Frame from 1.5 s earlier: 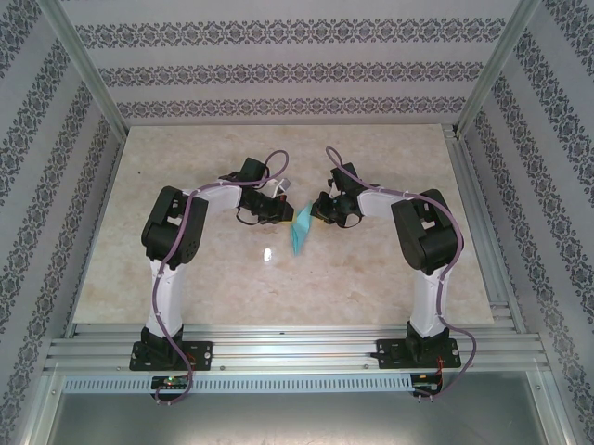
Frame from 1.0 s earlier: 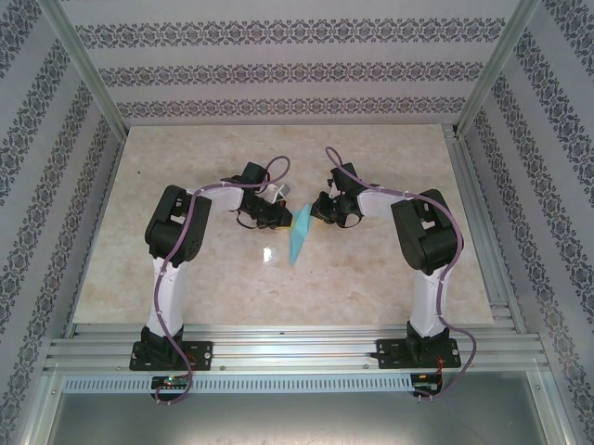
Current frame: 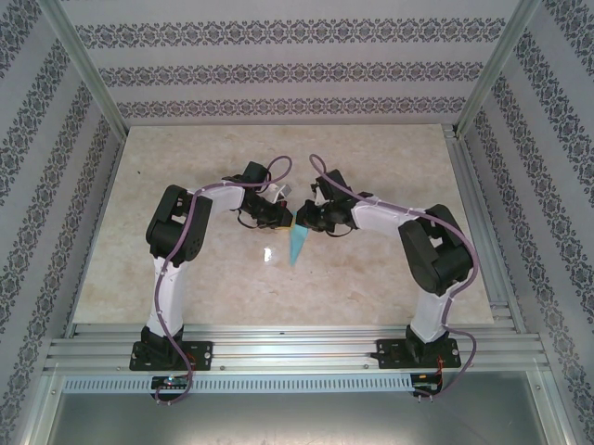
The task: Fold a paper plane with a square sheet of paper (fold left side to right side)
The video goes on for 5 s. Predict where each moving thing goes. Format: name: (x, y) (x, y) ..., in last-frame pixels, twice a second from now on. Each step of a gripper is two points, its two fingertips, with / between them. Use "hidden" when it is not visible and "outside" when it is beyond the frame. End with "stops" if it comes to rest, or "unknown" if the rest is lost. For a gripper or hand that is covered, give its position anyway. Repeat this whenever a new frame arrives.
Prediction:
robot's left gripper: (293, 227)/(293, 227) (293, 227)/(293, 227) (277, 219)/(281, 218) (289, 251)/(293, 250) (299, 255)/(303, 254) (296, 258)/(301, 258) (296, 259)/(300, 259) (296, 260)/(300, 260) (308, 237)/(310, 237) (306, 244)/(308, 244) (300, 244)/(301, 244)
robot's right gripper: (298, 222)/(301, 223) (298, 231)/(301, 232) (299, 231)/(302, 232) (299, 231)/(302, 233) (299, 231)/(301, 233) (299, 231)/(302, 232) (306, 223)/(309, 224) (314, 212)/(317, 214) (307, 221)/(310, 222) stops

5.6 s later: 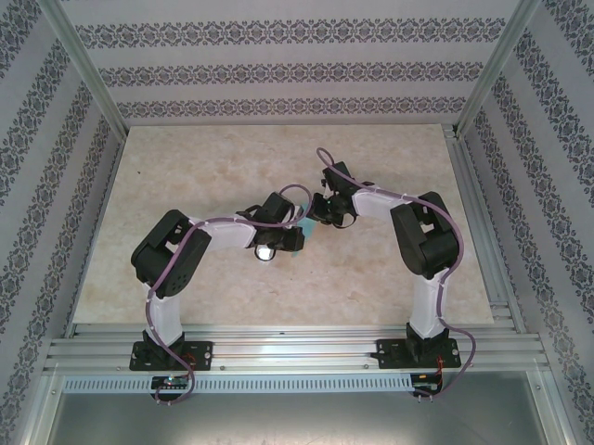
robot's right gripper: (309, 217)/(312, 218) (313, 215)/(315, 216) (321, 210)/(323, 211) (333, 200)/(335, 200) (304, 237)/(305, 238) (301, 235)/(302, 236) (305, 232)/(306, 232) (318, 216)/(319, 216) (337, 202)/(338, 203) (321, 197)/(322, 198) (309, 215)/(310, 216)

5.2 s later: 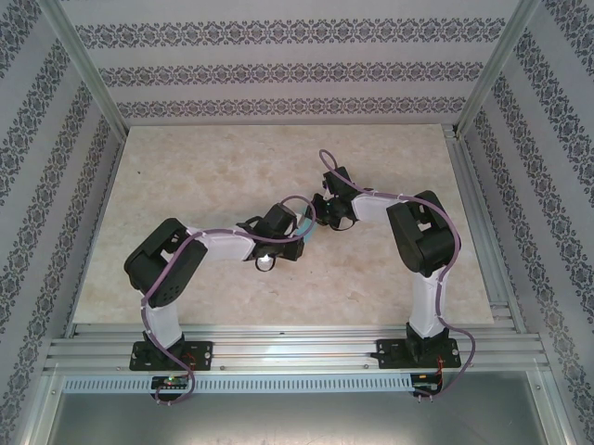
turquoise folded paper: (304, 226) (302, 229) (302, 231) (302, 231) (302, 231) (302, 231) (307, 235) (314, 243) (321, 250) stops
robot's left gripper: (298, 252)/(299, 252) (295, 257)/(297, 258) (290, 264)/(292, 264) (281, 277)/(283, 277) (257, 264)/(269, 263) (242, 251)/(254, 247) (236, 249)/(250, 246) (239, 244)/(253, 240) (270, 235)/(282, 230) (314, 233)/(326, 230) (321, 237)/(332, 234)
robot's right gripper: (308, 217)/(309, 217) (307, 218)/(309, 219) (307, 220)/(308, 220) (307, 217)/(308, 218) (314, 200)/(327, 204) (288, 223)/(313, 223) (307, 230)/(316, 229) (317, 231)/(317, 231) (332, 249)/(332, 250) (335, 250)/(340, 251) (332, 249)/(344, 251)

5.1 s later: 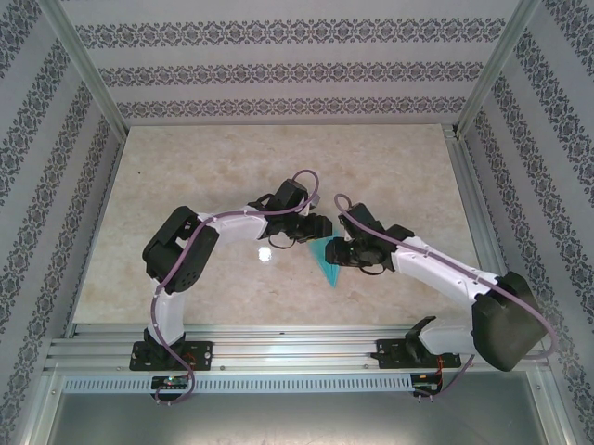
turquoise folded paper: (324, 250) (324, 250) (323, 250) (323, 250) (323, 250) (323, 250) (324, 250) (324, 250) (324, 250) (325, 250) (332, 210)
robot's left gripper: (321, 237)/(332, 234) (323, 236)/(332, 233) (320, 238)/(329, 235) (319, 239)/(329, 236) (318, 240)/(328, 237) (295, 211)/(307, 206) (271, 220)/(283, 215) (270, 222)/(282, 216) (269, 222)/(281, 217) (263, 221)/(276, 217) (229, 222)/(248, 217)
robot's right gripper: (330, 255)/(342, 257) (323, 262)/(337, 263) (319, 264)/(336, 264) (317, 264)/(335, 264) (320, 264)/(333, 264) (314, 259)/(330, 259) (314, 264)/(332, 264) (318, 260)/(331, 260) (323, 261)/(331, 261) (326, 265)/(331, 265) (329, 242)/(329, 242)

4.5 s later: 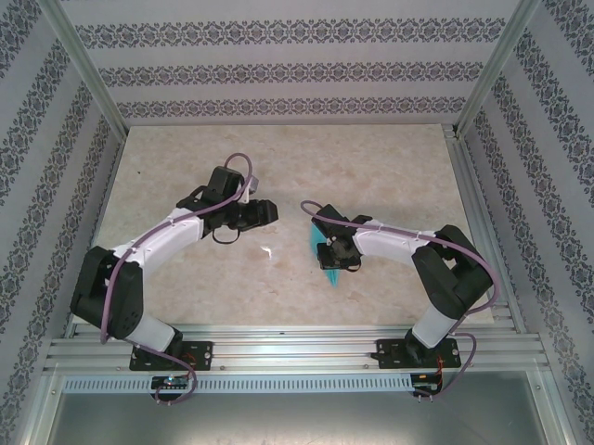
turquoise folded paper: (325, 250) (332, 210) (338, 184) (340, 183) stops
robot's left gripper: (263, 222)/(277, 217) (230, 222)/(249, 217) (190, 236)/(221, 230) (182, 238)/(215, 234) (182, 238)/(215, 234) (182, 240)/(215, 235) (173, 235)/(208, 228) (146, 223)/(182, 213) (163, 222)/(197, 218) (180, 211)/(213, 212) (176, 202)/(209, 203)
robot's right gripper: (326, 265)/(331, 265) (328, 244)/(329, 244) (343, 194)/(343, 194) (341, 196)/(342, 196) (340, 198)/(346, 198) (339, 187)/(354, 187) (364, 187)/(388, 188) (398, 211)/(433, 218) (398, 201)/(430, 207) (395, 197)/(427, 202) (398, 191)/(430, 196)

